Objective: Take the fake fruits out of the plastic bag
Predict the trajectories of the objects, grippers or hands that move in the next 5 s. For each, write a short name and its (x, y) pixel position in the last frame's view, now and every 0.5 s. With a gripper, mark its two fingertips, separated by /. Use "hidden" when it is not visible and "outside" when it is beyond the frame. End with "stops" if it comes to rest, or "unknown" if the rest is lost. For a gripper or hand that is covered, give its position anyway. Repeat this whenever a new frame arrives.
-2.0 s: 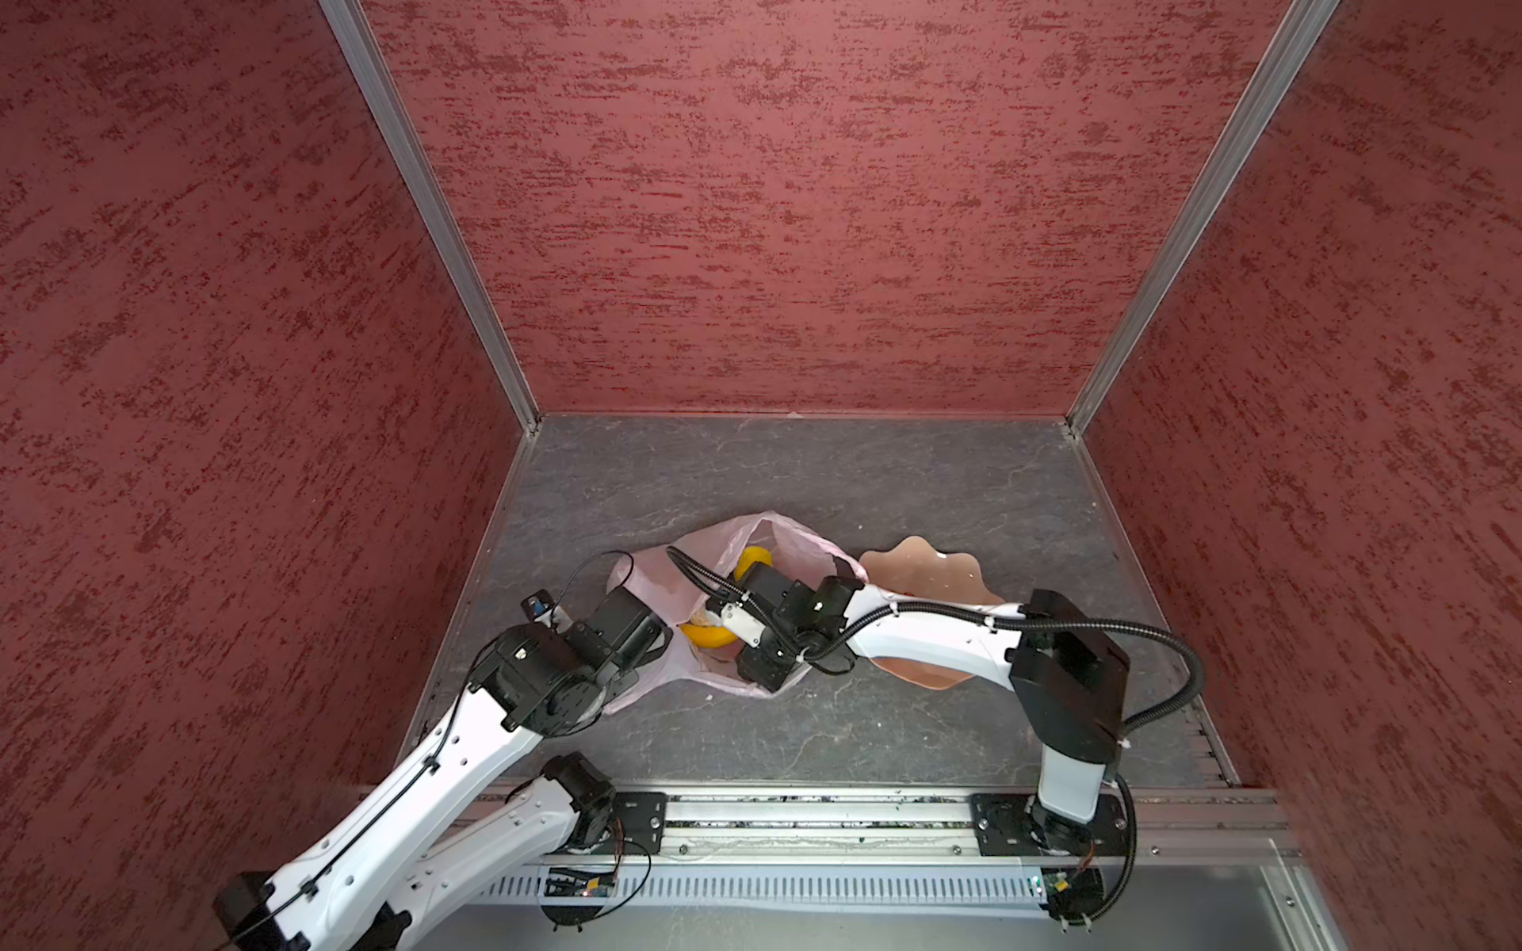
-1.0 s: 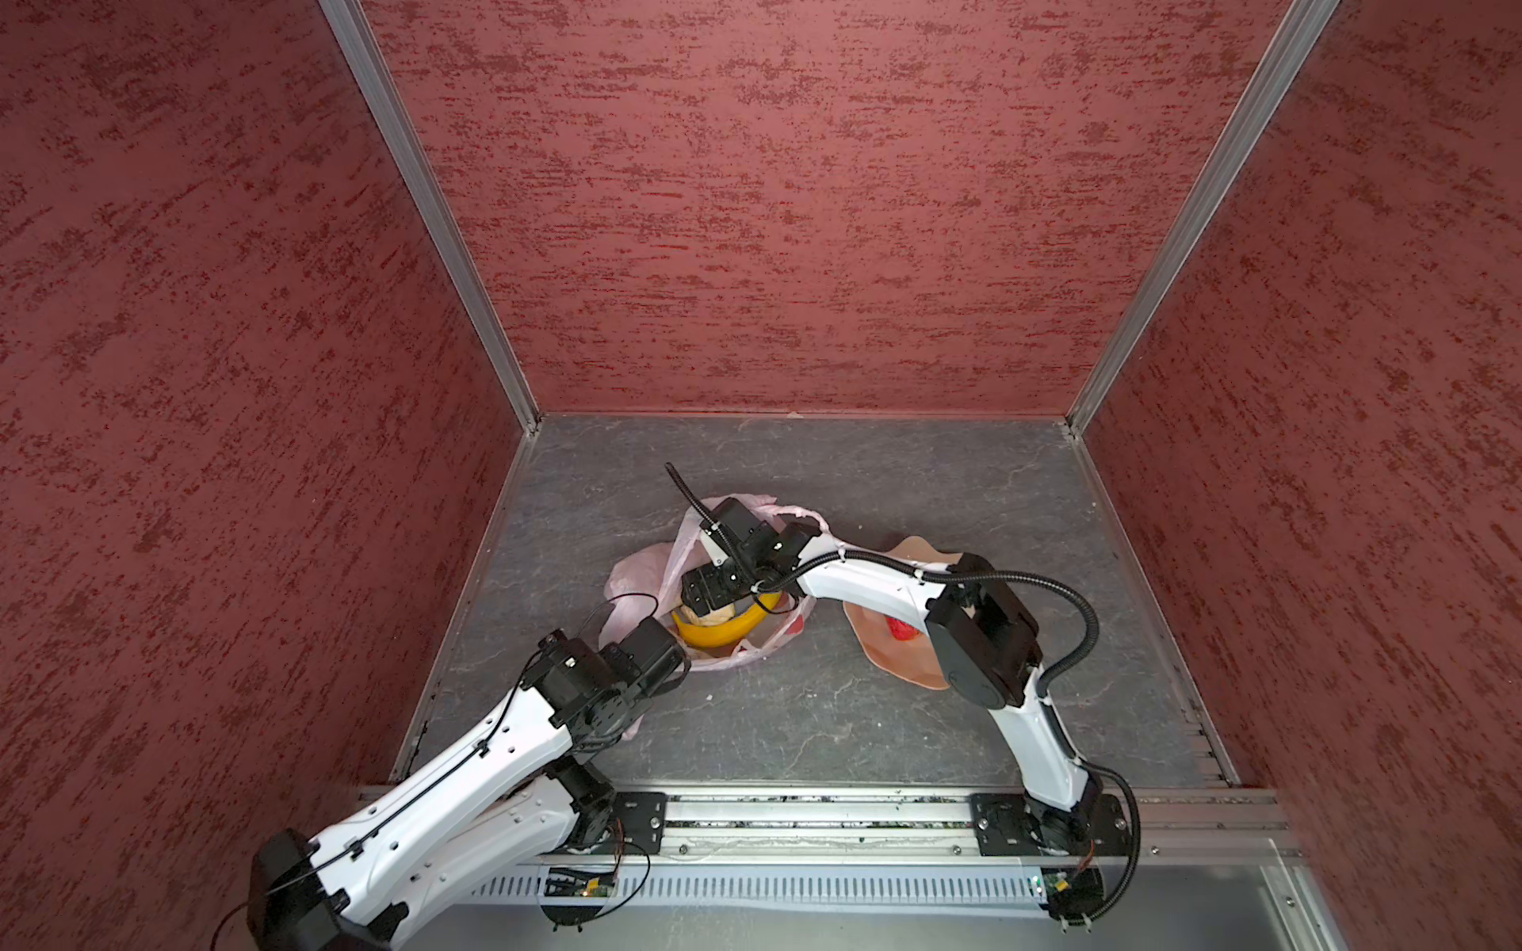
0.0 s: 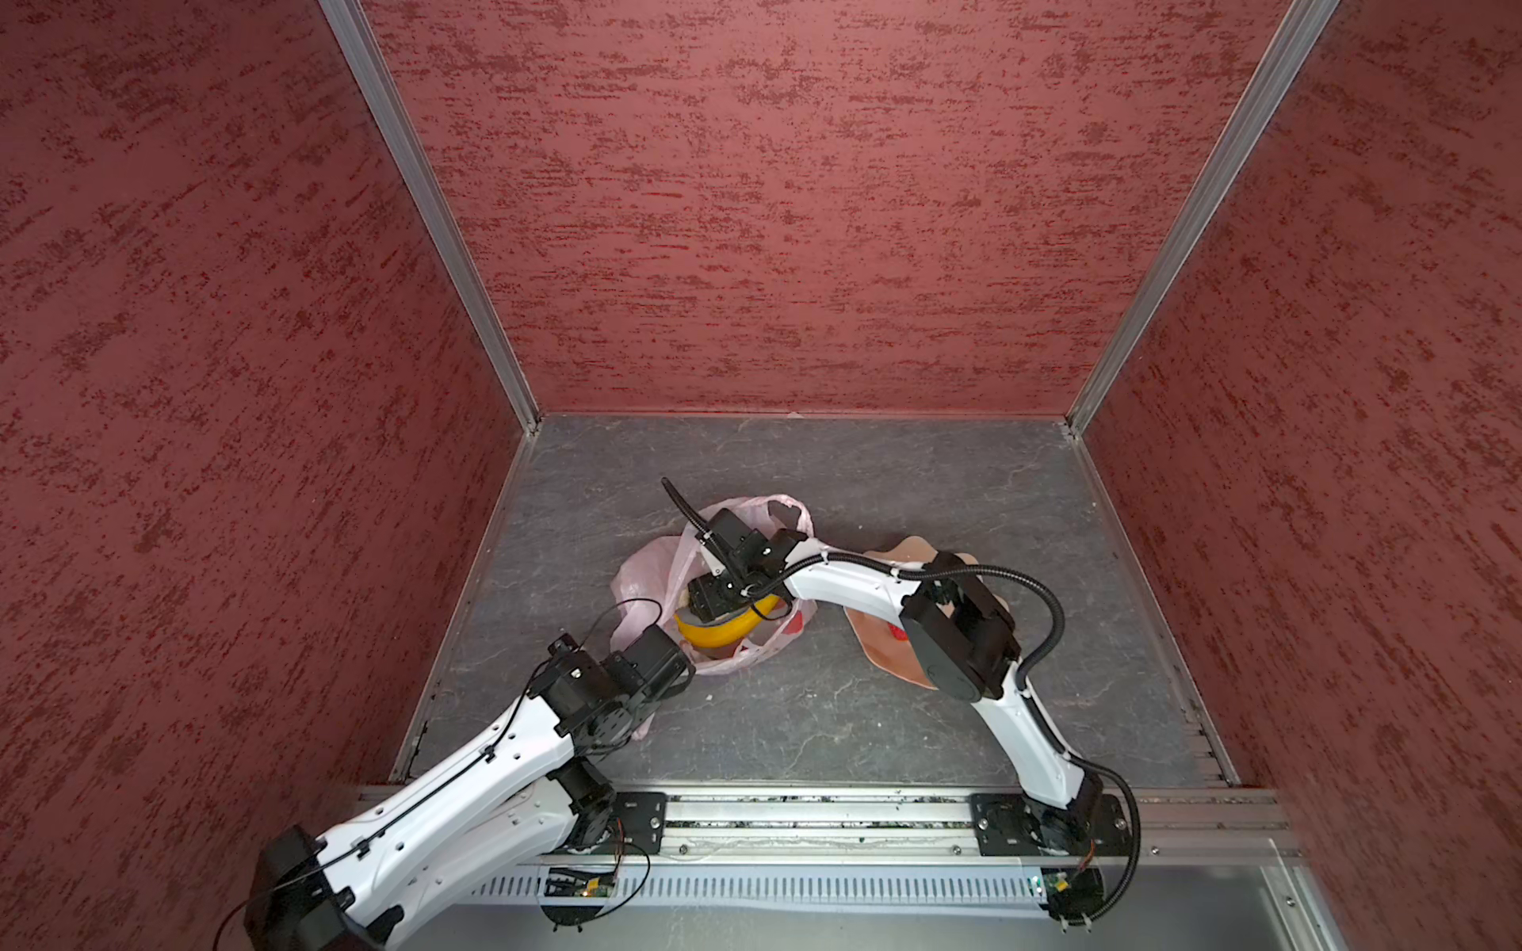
beige fake pear: hidden hidden hidden (735, 587) (737, 570) (731, 519) (776, 471) (875, 514) (913, 544) hidden hidden
yellow fake banana: (728, 628) (730, 637) (746, 637) (760, 626) stops
robot's left gripper: (617, 716)/(621, 712) (619, 712)/(623, 709) (629, 685)/(633, 682) (636, 657)/(641, 654) (643, 630)/(648, 627) (640, 626)/(645, 622) (639, 624)/(644, 621) (634, 636)/(640, 633) (635, 643)/(641, 640) stops
robot's right gripper: (695, 605)/(728, 591) (713, 620)/(742, 602) (723, 622)/(750, 601) (718, 603)/(745, 579) (721, 589)/(747, 563) (711, 539)/(738, 509) (755, 435)/(792, 411) (872, 502)/(910, 493) (903, 540)/(941, 541) (917, 563)/(953, 566) (915, 575)/(951, 579)

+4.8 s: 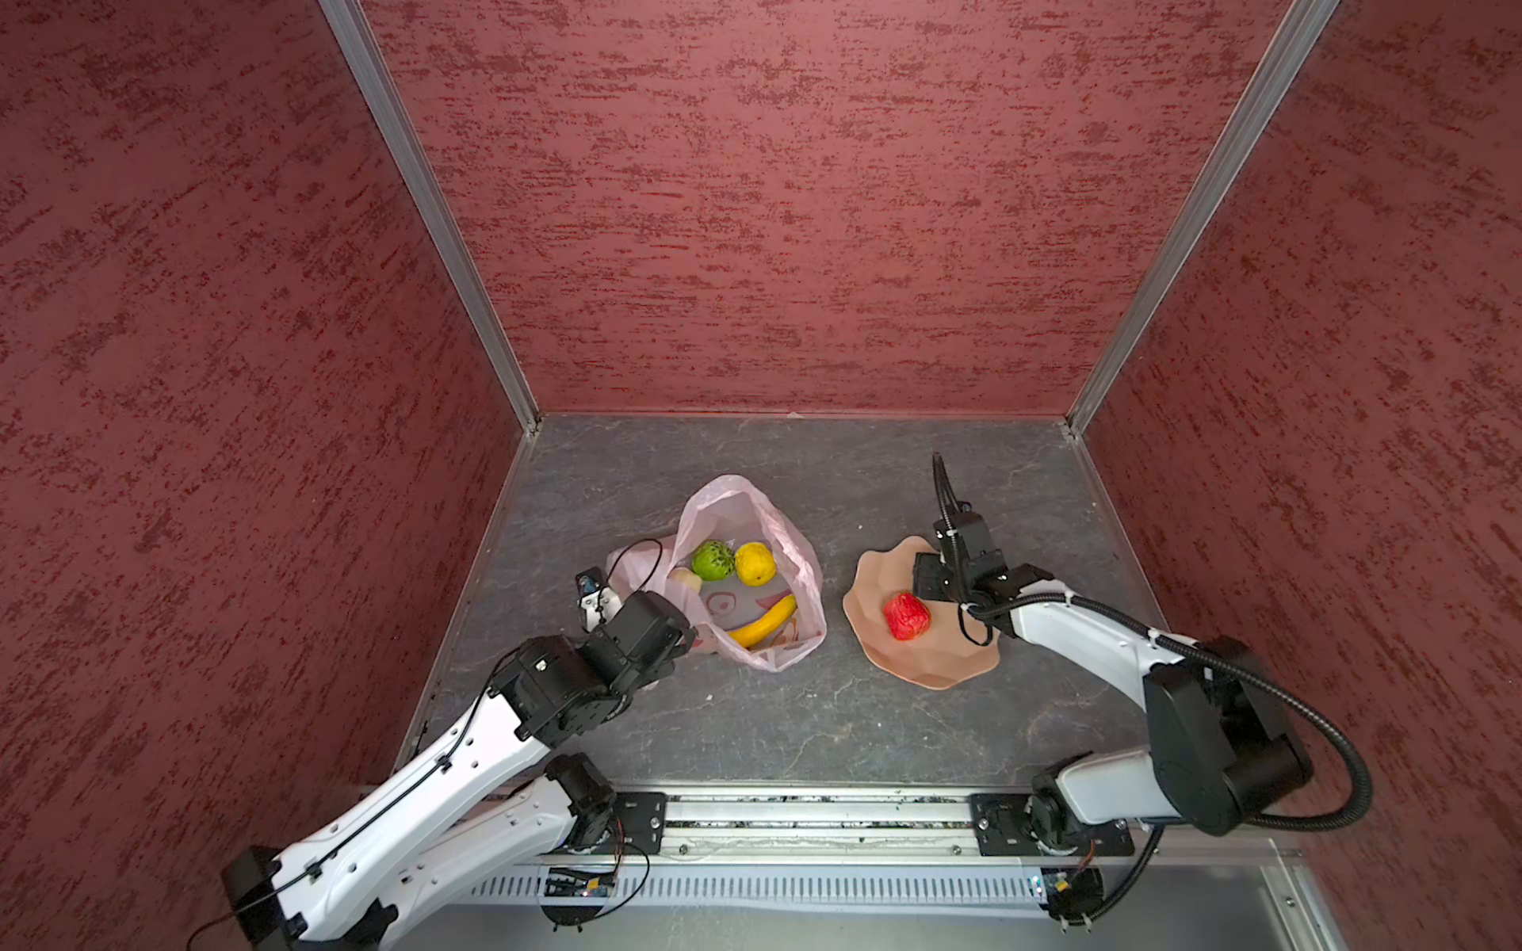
pink plastic bag: (728, 575) (728, 575) (728, 575) (728, 575) (729, 579) (723, 592) (721, 604) (721, 612) (721, 606) stops
yellow fake banana: (766, 621) (766, 621) (766, 621) (764, 622) (758, 626) (749, 629) (742, 632) (738, 634) (740, 630) (745, 630) (754, 624)
robot's left gripper: (638, 647)/(644, 644) (639, 648)/(645, 645) (639, 648)/(645, 645) (637, 649)/(643, 646) (635, 662)/(642, 660) (638, 694)/(644, 691) (632, 734)/(638, 731) (641, 715)/(646, 711) (636, 700)/(641, 696) (638, 702)/(643, 698) (653, 685)/(658, 681)
robot's right gripper: (917, 570)/(953, 574) (914, 580)/(949, 584) (915, 583)/(950, 588) (913, 578)/(959, 584) (928, 507)/(966, 507) (805, 506)/(834, 482) (721, 604)/(738, 585) (713, 609)/(730, 592) (694, 573)/(707, 561) (715, 599)/(727, 590) (746, 578)/(761, 569)

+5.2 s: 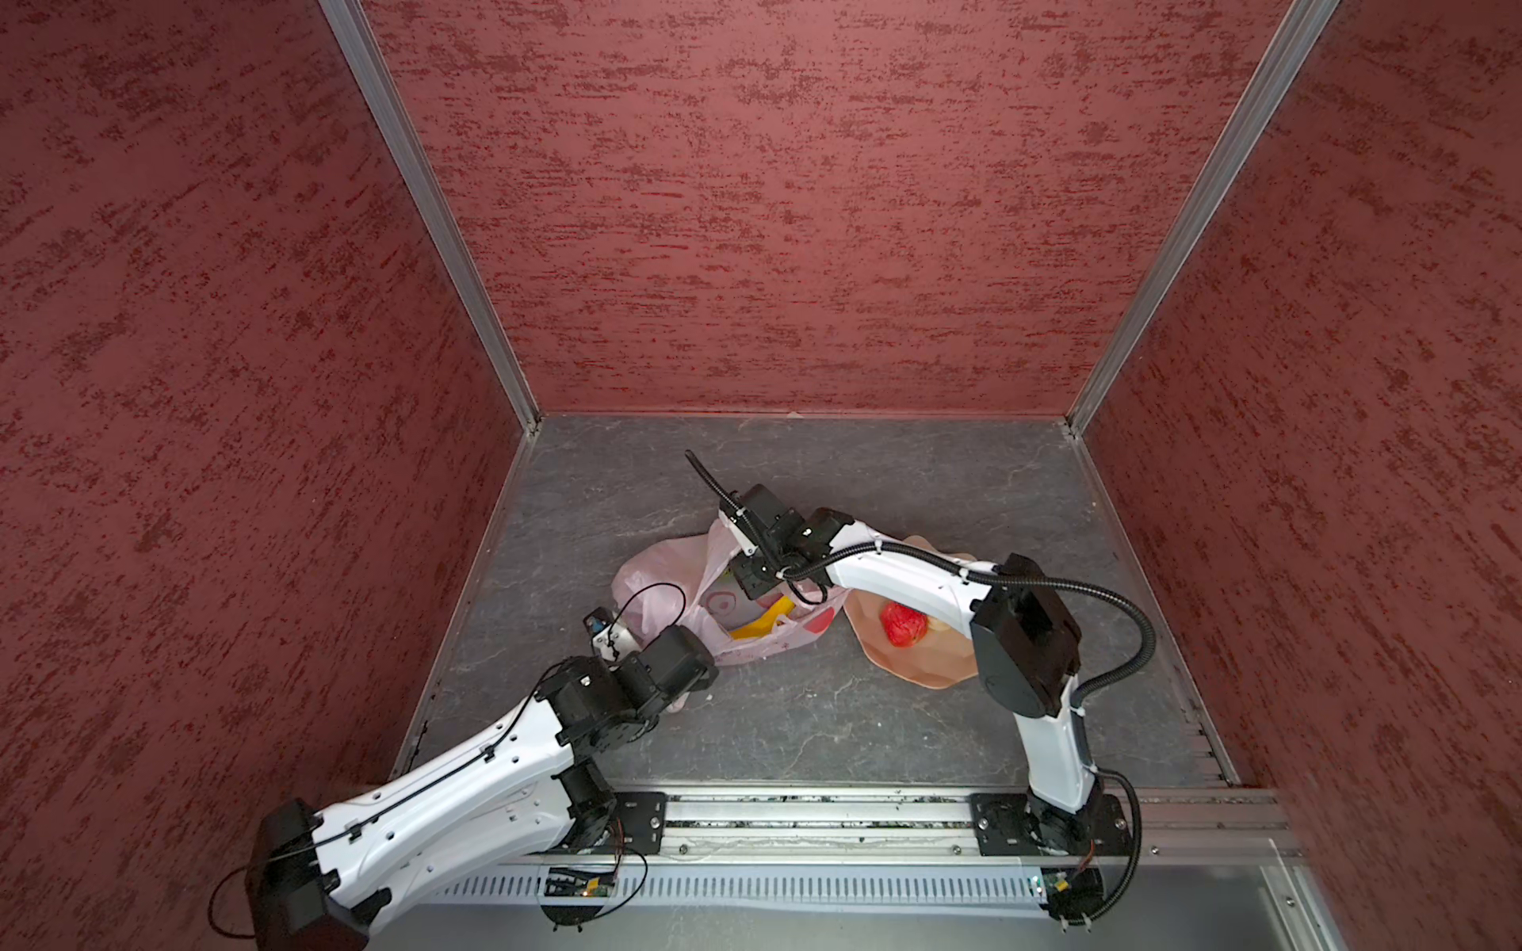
pink plastic bag: (721, 594) (721, 594) (718, 597) (722, 595) (726, 592) (730, 590) (730, 590) (730, 587) (737, 580) (737, 573) (743, 568)
yellow fake lemon: hidden hidden (759, 563) (759, 560) (761, 556) (765, 552) hidden hidden (754, 561) (752, 563) (770, 523)
robot's left gripper: (658, 675)/(663, 672) (665, 674)/(670, 671) (662, 695)/(667, 692) (672, 691)/(677, 687) (678, 687)/(683, 683) (684, 685)/(689, 682) (687, 683)/(692, 680) (682, 673)/(687, 670) (659, 644)/(664, 640) (644, 624)/(649, 619) (632, 618)/(638, 614)
robot's right gripper: (740, 576)/(754, 567) (723, 576)/(739, 567) (712, 567)/(738, 552) (720, 556)/(755, 538) (732, 552)/(771, 535) (743, 547)/(782, 532) (747, 551)/(782, 538) (749, 551)/(777, 541) (740, 559)/(767, 545) (741, 573)/(768, 556) (751, 535)/(778, 516)

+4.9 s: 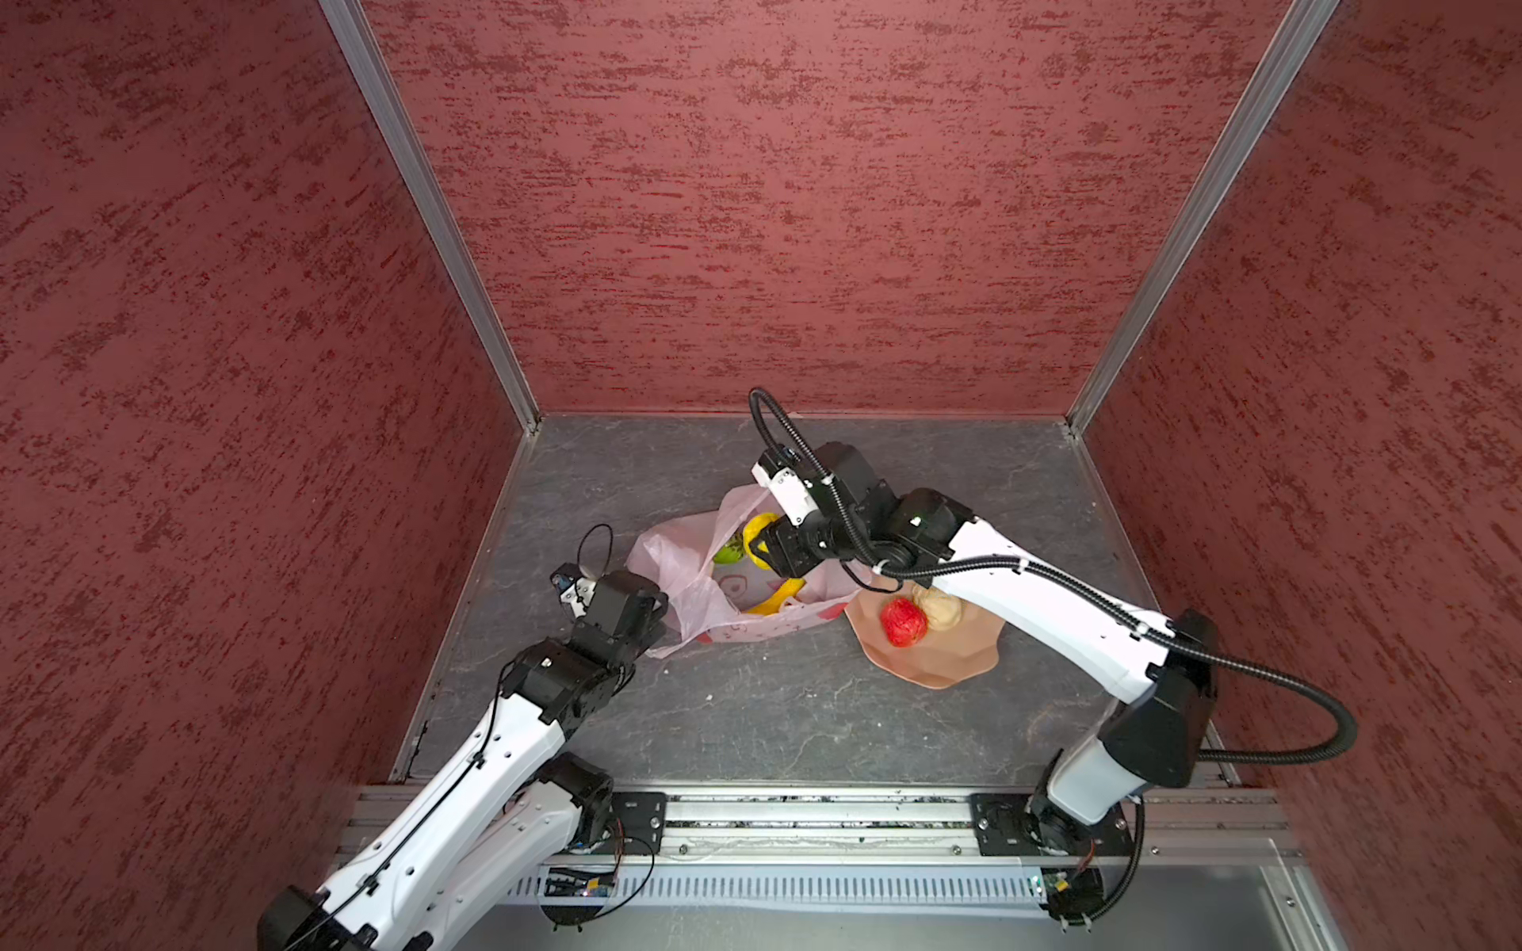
pink plastic bag: (742, 568) (747, 566) (747, 566) (747, 566) (747, 566) (747, 566) (747, 566) (747, 566) (745, 576) (732, 594) (728, 597)
yellow fake lemon: (763, 535) (811, 447) (923, 511) hidden hidden hidden (913, 582) (913, 582) (913, 582) hidden (913, 582)
yellow fake banana: (775, 597) (773, 599) (773, 599) (773, 599) (773, 599) (773, 599) (773, 599) (773, 599) (767, 605) (741, 617) (735, 620)
robot's left gripper: (633, 618)/(638, 614) (631, 622)/(636, 618) (629, 625)/(635, 620) (629, 627)/(635, 622) (629, 628)/(634, 623) (629, 628)/(634, 623) (628, 627)/(634, 622) (629, 629)/(635, 624) (632, 643)/(637, 639) (624, 676)/(629, 673) (622, 674)/(627, 670)
robot's right gripper: (752, 548)/(780, 529) (800, 451)/(833, 438) (908, 512)/(941, 511) (900, 548)/(930, 547) (897, 561)/(927, 561) (895, 567)/(927, 568) (893, 569)/(930, 569) (903, 551)/(942, 552) (859, 472)/(884, 463) (731, 566)/(746, 552) (732, 606)/(744, 594)

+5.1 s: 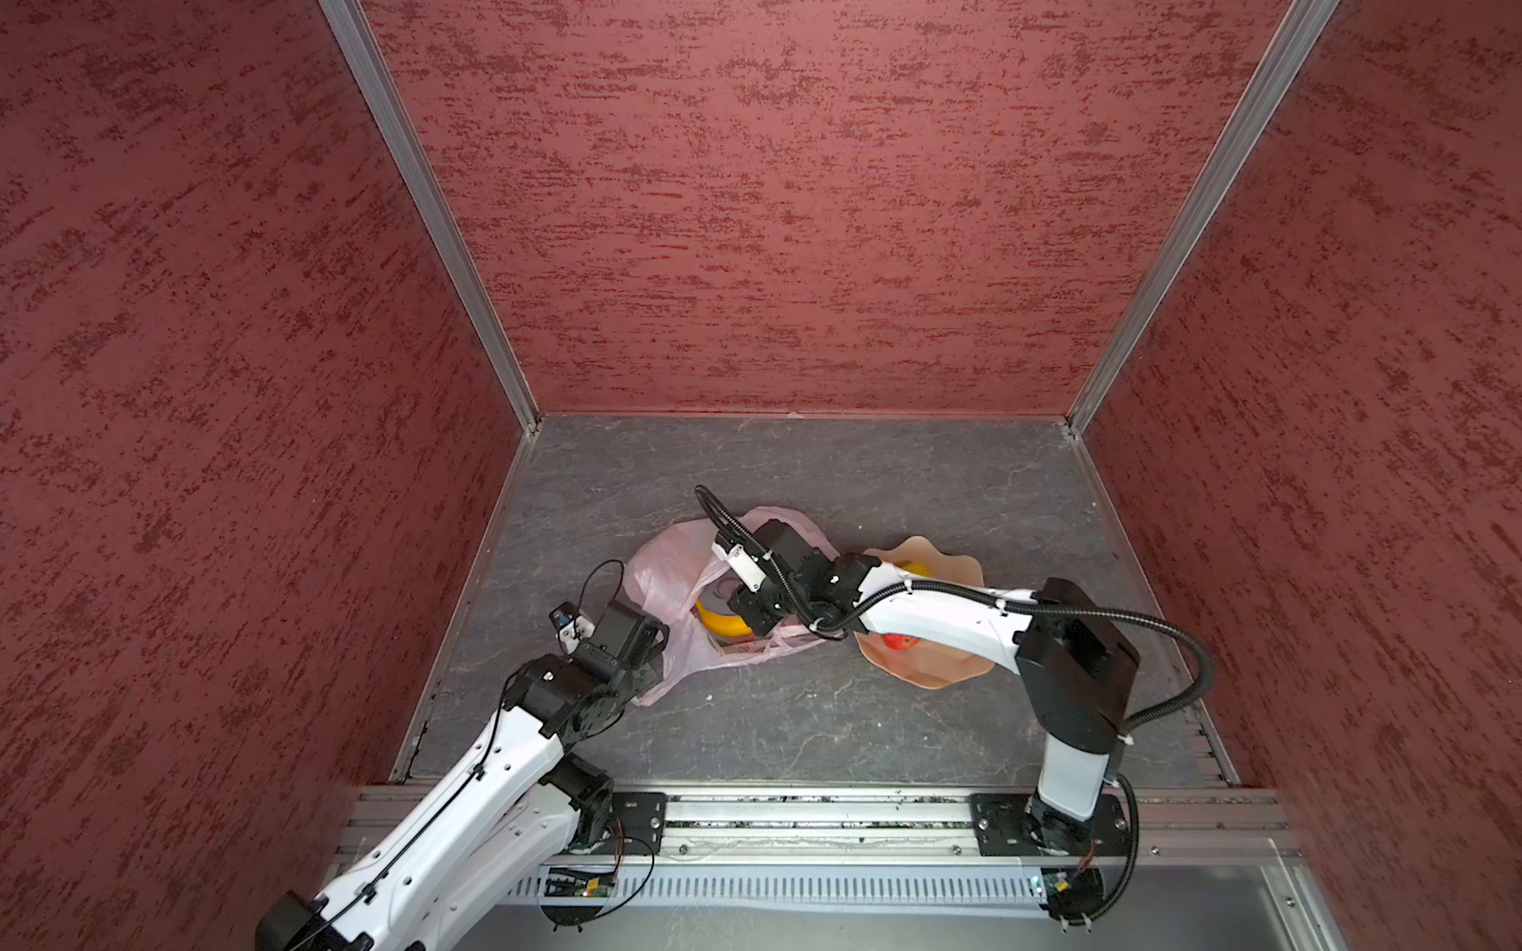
pink plastic bag: (728, 597) (725, 597) (728, 597) (725, 597) (727, 588) (725, 582) (721, 578) (718, 575) (716, 572) (719, 569) (728, 566)
yellow fake banana: (735, 621) (735, 621) (735, 621) (735, 621) (747, 618) (758, 605) (756, 598) (753, 591) (752, 587) (756, 587) (766, 587)
robot's left gripper: (622, 673)/(627, 669) (617, 680)/(622, 676) (620, 698)/(625, 694) (619, 694)/(624, 690) (625, 646)/(631, 642) (627, 643)/(632, 638) (637, 652)/(642, 647) (644, 659)/(649, 655) (645, 667)/(650, 663) (647, 669)/(651, 665) (644, 650)/(649, 646)
robot's right gripper: (730, 606)/(743, 593) (726, 584)/(741, 574) (719, 562)/(739, 553) (712, 567)/(734, 556) (715, 564)/(742, 551) (710, 535)/(750, 526) (712, 529)/(754, 523) (704, 524)/(746, 519) (710, 520)/(744, 517) (711, 522)/(742, 518) (725, 538)/(756, 533)

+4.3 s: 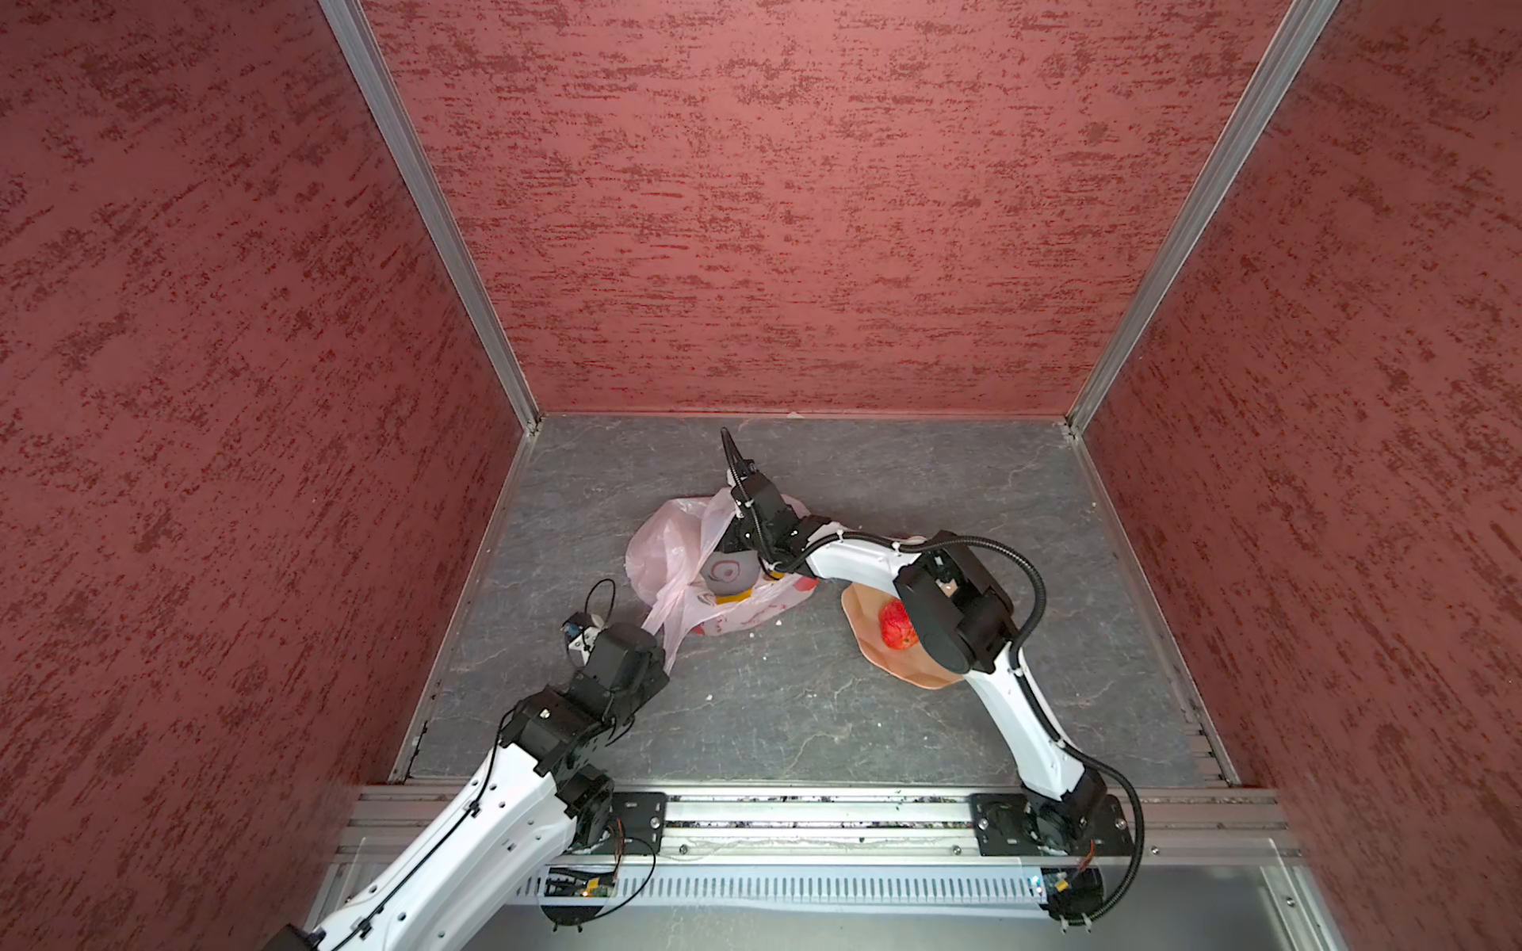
pink plastic bag: (716, 571) (724, 567) (733, 564) (740, 561) stops
green fake fruit: hidden hidden hidden (754, 552) (755, 544) (764, 531) (814, 504) (884, 504) (901, 544) (886, 564) (874, 581)
robot's left gripper: (646, 669)/(651, 665) (644, 665)/(649, 661) (645, 628)/(651, 623) (654, 592)/(660, 587) (659, 577)/(666, 572) (644, 590)/(651, 584) (632, 595)/(639, 589) stops
robot's right gripper: (711, 521)/(742, 518) (716, 529)/(746, 525) (734, 542)/(766, 535) (737, 555)/(769, 543) (737, 550)/(767, 532) (744, 536)/(775, 516) (793, 493)/(829, 476) (882, 504)/(919, 503) (885, 540)/(920, 541) (867, 559)/(900, 559) (861, 573)/(894, 572)

